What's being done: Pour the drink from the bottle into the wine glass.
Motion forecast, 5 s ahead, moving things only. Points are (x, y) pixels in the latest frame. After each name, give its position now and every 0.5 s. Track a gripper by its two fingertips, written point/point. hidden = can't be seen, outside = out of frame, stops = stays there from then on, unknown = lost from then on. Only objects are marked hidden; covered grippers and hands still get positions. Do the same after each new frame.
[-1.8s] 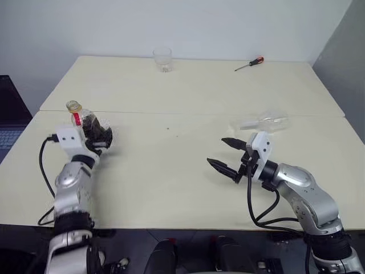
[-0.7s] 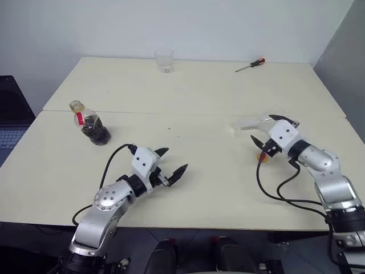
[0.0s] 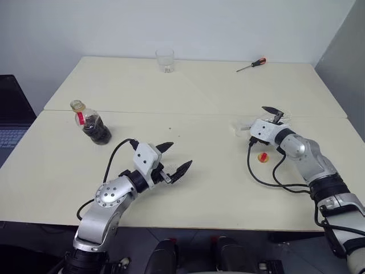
right gripper: (253, 125)/(262, 107) (252, 132)/(269, 119) (249, 136)/(270, 132) (251, 132)/(268, 143) (272, 121)/(283, 139) (301, 104)/(304, 126) (291, 100)/(293, 124) (274, 103)/(277, 127) (263, 109)/(266, 131) (251, 115)/(255, 136) (243, 116)/(247, 137)

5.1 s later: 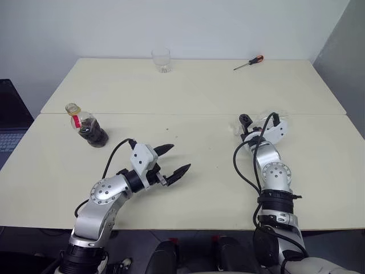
clear stemmed wine glass: (263, 123) (263, 123) (263, 123) (261, 120) (243, 97) (201, 82) (182, 99) (179, 113) (185, 119) (190, 121) (190, 121)
left gripper: (174, 145)/(191, 164) (175, 145)/(192, 164) (175, 144)/(192, 164) (175, 145)/(191, 164) (172, 145)/(189, 164) (152, 150)/(174, 165) (128, 160)/(156, 171) (123, 155)/(152, 166) (125, 149)/(153, 161) (127, 149)/(154, 160) (106, 144)/(135, 147)
right gripper: (242, 115)/(246, 136) (243, 110)/(246, 131) (244, 108)/(246, 129) (244, 112)/(246, 125) (229, 105)/(231, 110) (192, 100)/(197, 100) (179, 115)/(187, 114) (178, 126)/(187, 125) (171, 137)/(192, 127) (179, 149)/(195, 134) (215, 167)/(230, 145)

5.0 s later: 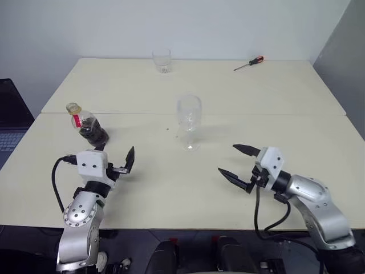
cola bottle with red label: (90, 124) (90, 124) (90, 124) (90, 124) (90, 124) (92, 123) (100, 107) (147, 79) (161, 86) (160, 83) (159, 78)
left gripper: (105, 143)/(133, 146) (87, 139)/(116, 140) (84, 132)/(113, 132) (81, 125)/(109, 123) (80, 120)/(108, 118) (84, 120)/(102, 118) (92, 106)/(108, 104) (139, 78)/(155, 84) (158, 77)/(165, 92) (160, 74)/(162, 92) (160, 68)/(157, 88)
right gripper: (218, 168)/(233, 146) (213, 166)/(228, 139) (210, 162)/(226, 137) (207, 159)/(223, 135) (207, 157)/(224, 134) (207, 157)/(224, 134) (204, 160)/(220, 133) (205, 147)/(221, 121) (205, 142)/(223, 118) stops

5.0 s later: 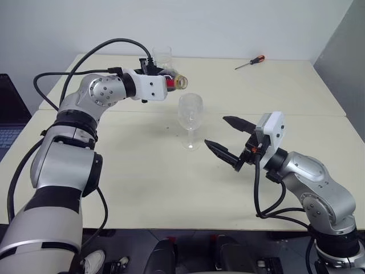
cola bottle with red label: (159, 78) (159, 74) (160, 71) (160, 70) (161, 68) (161, 67) (160, 65) (160, 63) stops
left gripper: (160, 68)/(157, 88) (161, 65)/(156, 84) (163, 62)/(156, 81) (163, 60)/(156, 79) (164, 58)/(156, 77) (164, 57)/(156, 76) (164, 56)/(156, 74) (164, 54)/(155, 72) stops

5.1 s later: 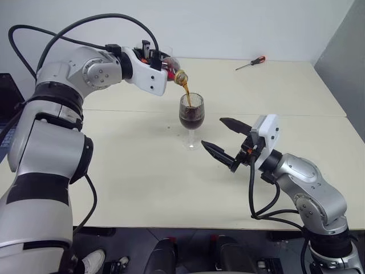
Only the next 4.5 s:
cola bottle with red label: (159, 62) (157, 59) (159, 65) (157, 70) (141, 71) (124, 93) (107, 116) (109, 116) stops
left gripper: (164, 53)/(153, 71) (163, 50)/(152, 68) (162, 55)/(157, 74) (155, 63)/(163, 76) (135, 69)/(152, 73) (118, 92)/(133, 92) (100, 114)/(115, 112) (96, 121)/(120, 119) (96, 130)/(124, 129) (122, 154)/(149, 154)
right gripper: (201, 140)/(220, 119) (201, 140)/(220, 119) (201, 140)/(220, 119) (201, 140)/(220, 119) (201, 146)/(219, 123) (202, 156)/(219, 131) (204, 166)/(220, 139) (214, 161)/(232, 138) (227, 156)/(247, 136) (251, 157)/(276, 151)

